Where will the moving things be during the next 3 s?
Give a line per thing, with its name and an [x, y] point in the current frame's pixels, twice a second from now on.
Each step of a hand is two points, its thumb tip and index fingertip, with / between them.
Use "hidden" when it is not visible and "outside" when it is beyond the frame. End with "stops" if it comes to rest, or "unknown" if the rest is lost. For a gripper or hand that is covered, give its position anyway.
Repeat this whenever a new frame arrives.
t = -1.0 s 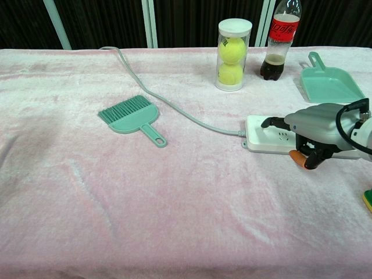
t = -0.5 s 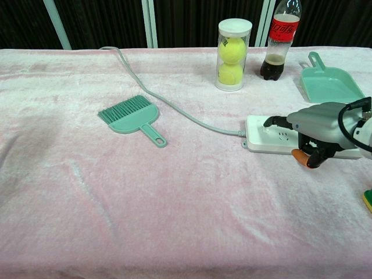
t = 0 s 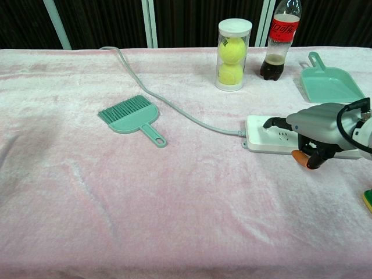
five-fingered robot hand: [293, 152]/[265, 127] [295, 156]/[266, 127] [294, 156]/[265, 129] [293, 153]/[264, 125] [304, 127]/[276, 91] [362, 90]/[334, 20] outside

